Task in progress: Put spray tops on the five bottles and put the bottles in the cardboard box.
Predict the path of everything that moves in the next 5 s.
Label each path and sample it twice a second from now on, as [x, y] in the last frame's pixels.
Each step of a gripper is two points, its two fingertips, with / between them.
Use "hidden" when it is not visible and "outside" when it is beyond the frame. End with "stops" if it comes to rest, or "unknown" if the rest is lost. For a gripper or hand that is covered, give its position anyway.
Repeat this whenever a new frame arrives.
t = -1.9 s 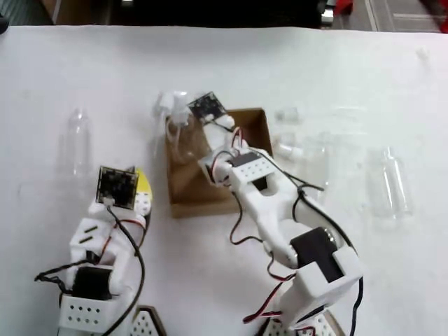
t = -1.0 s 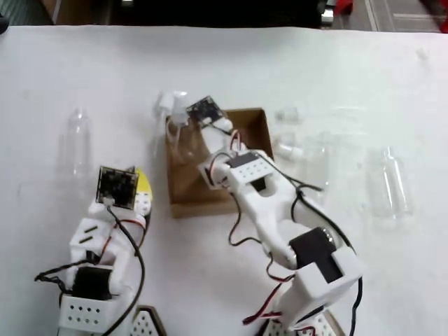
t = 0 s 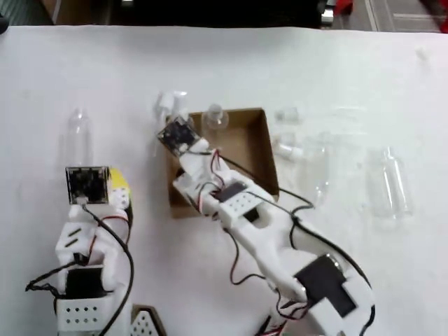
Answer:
right gripper: [182, 165]/[199, 152] [179, 159]/[196, 146] [177, 154]/[194, 141] [176, 151]/[193, 137] [247, 137]/[268, 129] [336, 119]/[360, 117] [309, 118]/[325, 105] [294, 144]/[305, 128] [289, 152]/[299, 136] [286, 156]/[296, 139] [285, 158]/[295, 141]

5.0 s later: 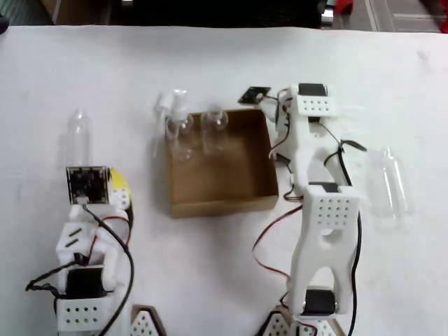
white spray top with tube: hidden hidden hidden hidden [296, 142] [297, 142] [300, 129] hidden hidden hidden [258, 87]
clear plastic bottle: hidden hidden hidden hidden hidden hidden [312, 170] [289, 168] [284, 168] stops
right gripper: [285, 158]/[295, 141] [285, 158]/[294, 142] [285, 160]/[291, 148] [289, 156]/[295, 144] [291, 154]/[295, 142] [291, 154]/[296, 141] [295, 138]/[301, 126] [302, 107]/[310, 96] [288, 95]/[299, 86] [270, 88]/[283, 82] [251, 78]/[267, 75]

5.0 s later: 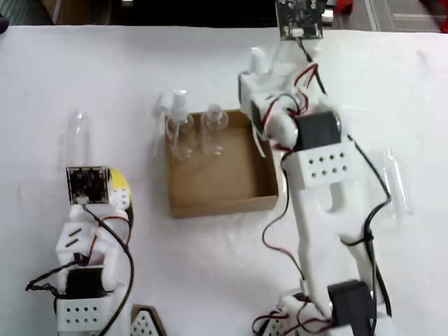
white spray top with tube: [258, 87] [214, 48] [230, 44] [222, 62] [220, 64] [217, 64] [218, 71] [220, 79] [222, 87] [224, 98] [224, 108]
right gripper: [251, 78]/[267, 75] [198, 42]/[222, 41] [214, 37]/[240, 37] [206, 57]/[232, 56] [204, 59]/[229, 58] [202, 59]/[226, 58] [204, 67]/[227, 66] [207, 74]/[229, 72] [210, 82]/[231, 80] [214, 90]/[234, 89] [213, 99]/[233, 97]

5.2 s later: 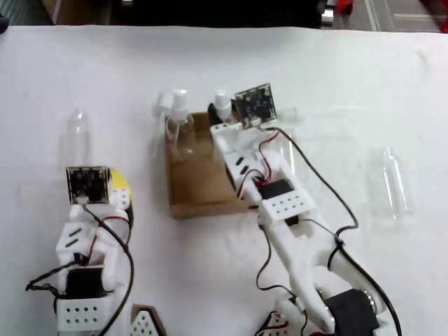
white spray top with tube: [223, 112] [225, 118] [227, 122] stops
right gripper: [211, 104]/[232, 100] [214, 111]/[234, 108] [214, 122]/[234, 117] [216, 129]/[237, 123] [215, 129]/[246, 120] [214, 129]/[257, 115] [215, 128]/[263, 113] [222, 123]/[270, 110] [245, 146]/[287, 136] [237, 162]/[266, 148] [236, 157]/[264, 143]

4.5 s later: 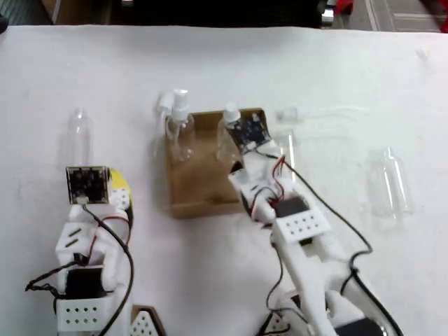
clear plastic bottle: [230, 139] [228, 137] [226, 135] [224, 133] [222, 132] stops
white spray top with tube: [232, 123] [229, 121] [227, 119] [225, 118] [222, 117] stops
right gripper: [237, 162]/[266, 148] [236, 157]/[264, 143] [234, 151]/[262, 138] [233, 146]/[260, 133] [228, 148]/[261, 132] [225, 150]/[261, 131] [233, 144]/[267, 128] [273, 136]/[297, 129] [339, 164]/[348, 164] [361, 169]/[371, 170] [373, 155]/[388, 157]

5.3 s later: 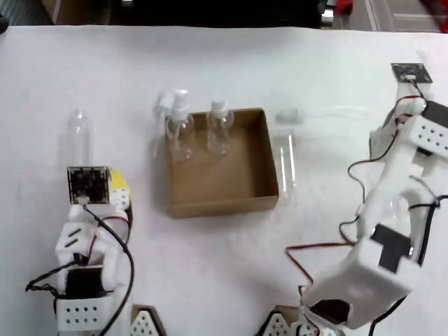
clear plastic bottle: [391, 184] [391, 184] [391, 184] [392, 184] [393, 185] [393, 185] [391, 184] [396, 172] [411, 139] [405, 119] [386, 129]
right gripper: [379, 148]/[399, 151] [379, 160]/[406, 165] [378, 166]/[409, 171] [379, 170]/[412, 177] [378, 178]/[413, 189] [375, 181]/[410, 192] [374, 178]/[405, 187] [380, 163]/[410, 173] [394, 131]/[426, 141] [382, 116]/[422, 122] [358, 121]/[408, 126]

